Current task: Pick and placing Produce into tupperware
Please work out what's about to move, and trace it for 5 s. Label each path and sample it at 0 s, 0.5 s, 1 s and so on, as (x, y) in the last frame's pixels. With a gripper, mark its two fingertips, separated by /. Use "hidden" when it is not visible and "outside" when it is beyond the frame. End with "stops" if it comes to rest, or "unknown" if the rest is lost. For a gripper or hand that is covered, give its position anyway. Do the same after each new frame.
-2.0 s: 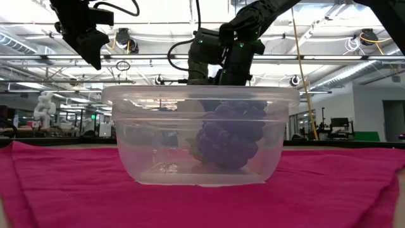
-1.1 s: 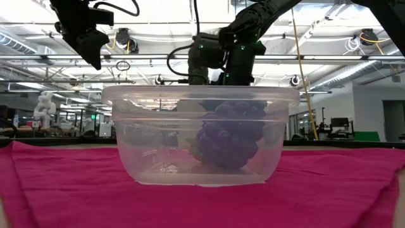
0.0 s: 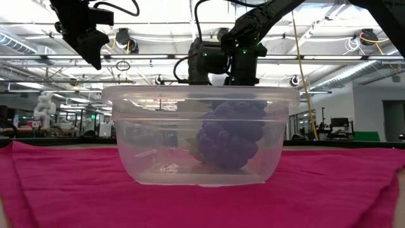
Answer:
robot's right gripper: (224, 140)/(244, 142) (215, 137)/(235, 141) (209, 128)/(227, 133) (238, 96)/(246, 102) (269, 108)/(251, 109) (255, 117)/(234, 111) (252, 132)/(230, 123) (247, 139)/(228, 128) (243, 139)/(225, 128) (241, 138)/(223, 127) (239, 138)/(222, 127)

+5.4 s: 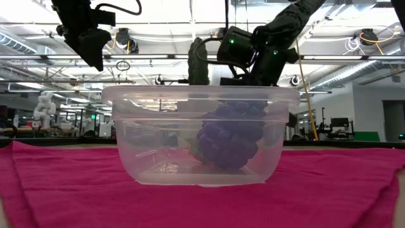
purple toy grape bunch: (229, 135) (229, 135) (229, 135) (229, 135) (229, 135) (229, 135) (229, 135) (229, 135) (228, 135) (227, 136) (213, 137)
red toy fruit: hidden hidden hidden hidden hidden (187, 52) (185, 83) (189, 91) (197, 94) (194, 100) (194, 107)
robot's right gripper: (241, 151)/(224, 139) (238, 149)/(224, 139) (236, 146)/(224, 137) (229, 125)/(220, 116) (206, 61)/(198, 60) (168, 42)/(165, 53) (178, 94)/(173, 98) (181, 98)/(178, 105) (190, 105)/(187, 110) (186, 112)/(184, 116) (188, 121)/(184, 123)

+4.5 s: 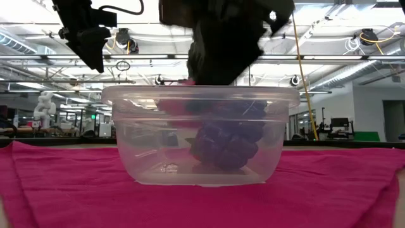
purple toy grape bunch: (227, 136) (213, 137) (189, 139) stops
red toy fruit: (194, 100) (194, 107) (195, 101) (198, 101) (202, 115) (209, 145) (210, 145) stops
robot's right gripper: (186, 112)/(184, 116) (188, 121)/(184, 123) (188, 112)/(184, 115) (192, 113)/(187, 117) (195, 112)/(186, 117) (194, 106)/(183, 114) (206, 61)/(195, 70) (228, 116)/(219, 112) (229, 127)/(220, 121) (224, 133)/(216, 127) (220, 131)/(211, 126)

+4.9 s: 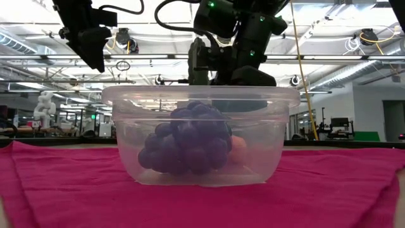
magenta striped toy onion: hidden hidden hidden hidden hidden hidden hidden hidden (207, 73) (207, 64) (217, 87)
robot's right gripper: (220, 131)/(211, 126) (217, 136)/(208, 131) (223, 145)/(214, 139) (221, 145)/(213, 139) (220, 144)/(214, 139) (220, 144)/(214, 139) (222, 141)/(217, 137) (209, 102)/(205, 101) (210, 64)/(203, 76) (213, 65)/(206, 86) (226, 92)/(215, 103)

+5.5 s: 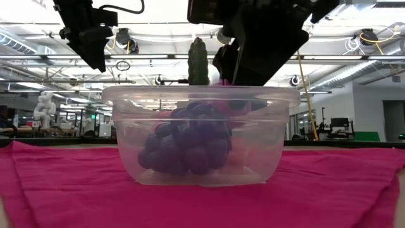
magenta striped toy onion: (227, 102) (225, 135) (227, 139) stops
robot's right gripper: (227, 107)/(216, 114) (226, 106)/(213, 114) (221, 53)/(207, 67) (222, 92)/(222, 88) (223, 99)/(232, 103) (217, 103)/(231, 109) (218, 117)/(233, 121) (227, 119)/(238, 122) (221, 118)/(236, 121) (222, 119)/(238, 123) (224, 132)/(240, 136)

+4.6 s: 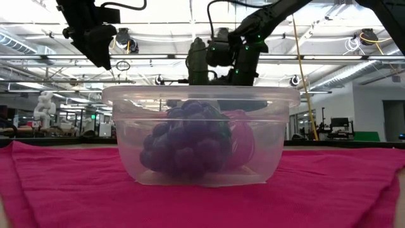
robot's right gripper: (223, 123)/(239, 126) (222, 132)/(238, 136) (221, 137)/(237, 141) (220, 138)/(235, 141) (221, 142)/(236, 145) (221, 143)/(236, 145) (222, 143)/(235, 145) (224, 143)/(233, 145) (224, 135)/(231, 137) (223, 135)/(232, 137) (227, 136)/(238, 139)

